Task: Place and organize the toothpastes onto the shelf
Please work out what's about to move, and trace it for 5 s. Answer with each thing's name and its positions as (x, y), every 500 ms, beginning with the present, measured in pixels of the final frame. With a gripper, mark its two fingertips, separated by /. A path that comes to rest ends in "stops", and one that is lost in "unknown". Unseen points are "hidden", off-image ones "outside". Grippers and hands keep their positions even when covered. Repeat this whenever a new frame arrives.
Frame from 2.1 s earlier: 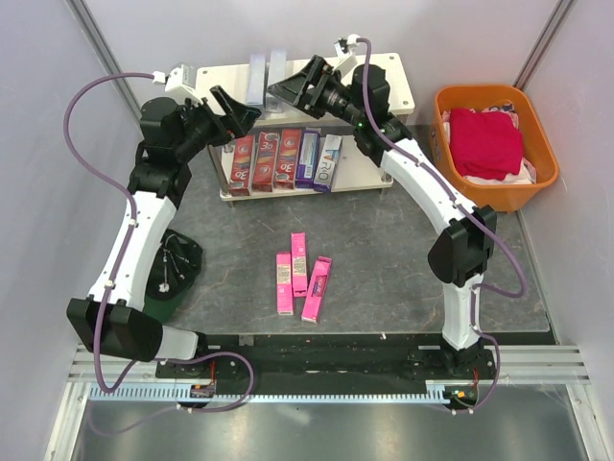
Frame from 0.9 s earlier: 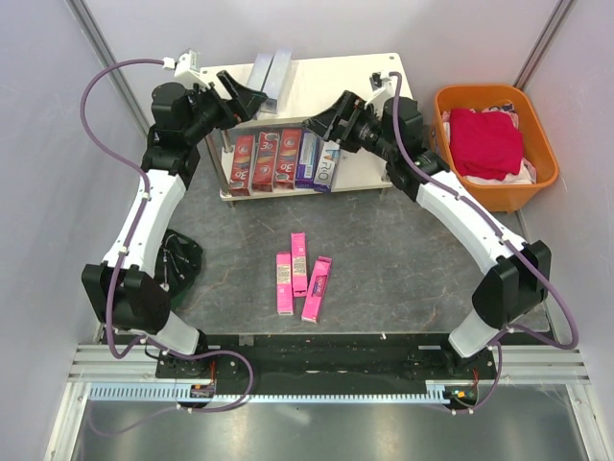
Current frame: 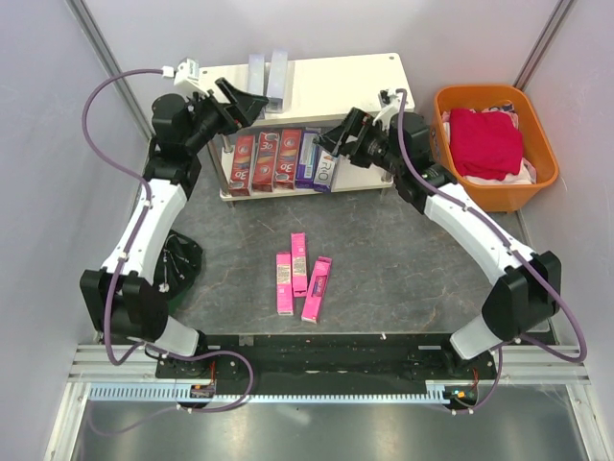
pink toothpaste box: (299, 264) (299, 264) (299, 264) (299, 264) (304, 264) (311, 267) stops
robot's left gripper: (244, 106)/(265, 98) (231, 165)/(254, 158) (253, 229)/(274, 221) (269, 267)/(290, 261) (284, 264)/(303, 259) (295, 263)/(303, 261) (294, 265)/(299, 264) (283, 263)/(287, 261) (276, 268)/(295, 264) (290, 266)/(301, 266) (287, 264)/(297, 264)
robot's right gripper: (316, 140)/(338, 148) (327, 185)/(351, 189) (313, 236)/(340, 234) (315, 240)/(342, 239) stops

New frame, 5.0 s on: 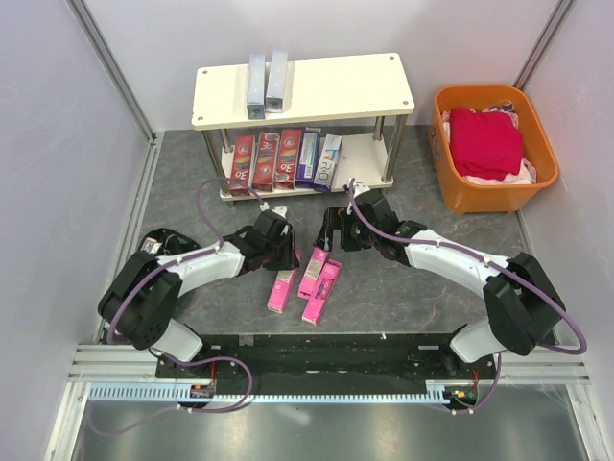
pink toothpaste box: (284, 281) (273, 254) (275, 240) (276, 234) (278, 228) (279, 223) (282, 213) (283, 156) (299, 99) (299, 68) (295, 73)
robot's left gripper: (287, 264)/(297, 264) (274, 238)/(283, 235) (278, 222)/(286, 219) (278, 216)/(286, 213) (276, 210)/(284, 207) (264, 211)/(281, 204) (247, 197)/(267, 191) (238, 200)/(260, 193) (237, 201)/(259, 195) (239, 207)/(260, 201) (241, 209)/(262, 203)
robot's right gripper: (315, 243)/(341, 242) (307, 247)/(332, 243) (285, 264)/(310, 256) (271, 254)/(291, 251) (271, 244)/(280, 244) (277, 241)/(285, 240) (280, 224)/(289, 221) (290, 152)/(300, 149) (305, 103)/(317, 102) (300, 67)/(311, 70) (291, 72)/(308, 78)

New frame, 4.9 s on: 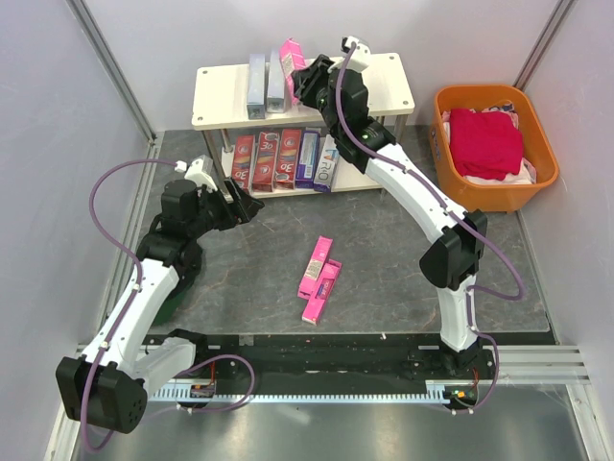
pink toothpaste box: (294, 71) (301, 82) stops
pink toothpaste box: (315, 268) (315, 268) (315, 268) (315, 268) (315, 268) (315, 268) (313, 265) (306, 255) (296, 241) (291, 230) (292, 227)
robot's left gripper: (240, 209)/(262, 203) (241, 211)/(262, 205) (243, 211)/(264, 206) (262, 223)/(283, 220) (285, 234)/(307, 233) (306, 241)/(327, 243) (320, 246)/(330, 247) (311, 235)/(321, 236) (295, 218)/(302, 217) (299, 205)/(302, 204) (302, 205)/(301, 202)
robot's right gripper: (294, 73)/(306, 77) (288, 76)/(316, 86) (308, 92)/(339, 99) (338, 134)/(368, 139) (342, 202)/(371, 206) (341, 217)/(368, 221) (342, 219)/(370, 223) (342, 218)/(370, 222) (327, 225)/(353, 224) (295, 246)/(317, 238) (287, 242)/(303, 234)

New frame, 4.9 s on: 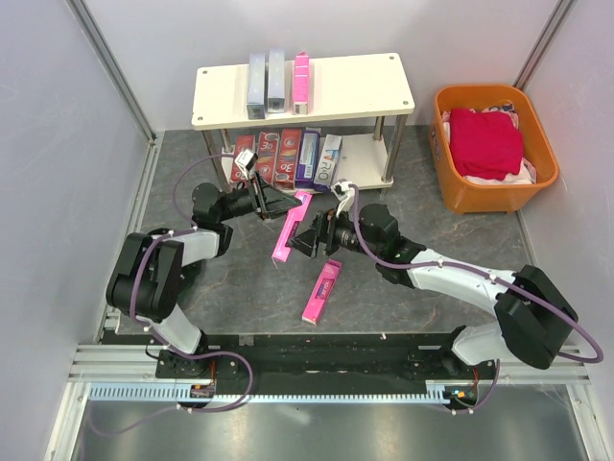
pink toothpaste box: (292, 227) (291, 226) (289, 226) (290, 218) (300, 186) (318, 118) (326, 77) (329, 72) (316, 83) stops
robot's left gripper: (303, 204)/(302, 202) (302, 204)/(300, 201) (301, 204)/(299, 201) (300, 204)/(298, 199) (286, 192)/(290, 197) (277, 198)/(289, 200) (277, 201)/(290, 203) (278, 203)/(291, 203) (279, 205)/(291, 205) (278, 208)/(292, 207) (294, 228)/(316, 233)
robot's right gripper: (287, 243)/(304, 234) (290, 241)/(305, 230) (279, 236)/(290, 230) (281, 231)/(286, 228) (295, 195)/(302, 192) (308, 108)/(316, 104) (318, 85)/(325, 82) (319, 80)/(334, 78) (318, 81)/(342, 79) (327, 88)/(351, 87) (351, 124)/(377, 122)

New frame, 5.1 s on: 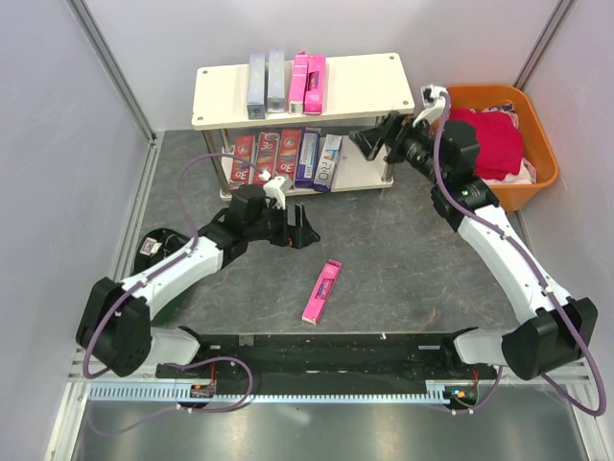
pink toothpaste box: (321, 291) (321, 291) (319, 290) (317, 289) (314, 283) (301, 247) (298, 234) (299, 235) (304, 227) (313, 189) (331, 120)
robot's left gripper: (296, 232)/(318, 237) (298, 245)/(322, 251) (315, 269)/(337, 280) (324, 271)/(339, 279) (318, 261)/(329, 267) (301, 222)/(314, 223) (298, 213)/(310, 213) (291, 210)/(315, 208) (276, 201)/(304, 197) (249, 193)/(279, 187) (251, 198)/(281, 192)
robot's right gripper: (353, 134)/(377, 133) (352, 204)/(376, 205) (351, 208)/(375, 209) (351, 208)/(375, 209) (351, 209)/(375, 210) (319, 233)/(343, 228) (295, 252)/(315, 247) (297, 251)/(305, 249) (301, 251)/(309, 249) (309, 220)/(318, 218) (326, 131)/(336, 129)

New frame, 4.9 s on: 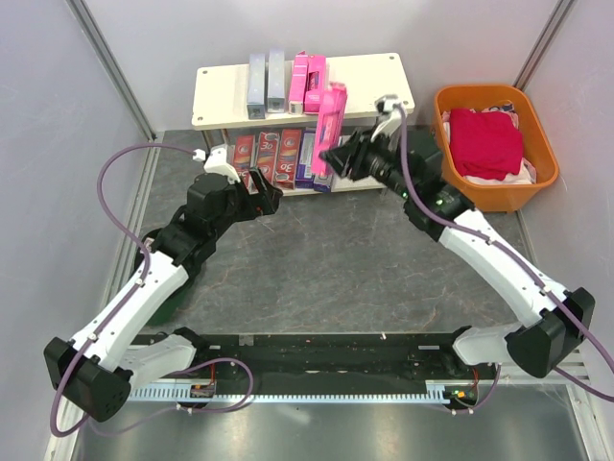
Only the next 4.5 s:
pink toothpaste box: (329, 130) (339, 84) (342, 64) (335, 76) (333, 81) stops
robot's left gripper: (250, 197)/(280, 191) (258, 202)/(287, 197) (260, 206)/(289, 201) (260, 208)/(289, 203) (260, 209)/(289, 204) (259, 213)/(288, 209) (260, 218)/(288, 215) stops
robot's right gripper: (322, 153)/(332, 151) (329, 85)/(340, 84) (333, 84)/(342, 84) (329, 88)/(349, 88) (334, 88)/(359, 89) (353, 115)/(380, 115) (360, 164)/(386, 166) (371, 212)/(399, 214) (374, 226)/(402, 229) (374, 222)/(402, 225)

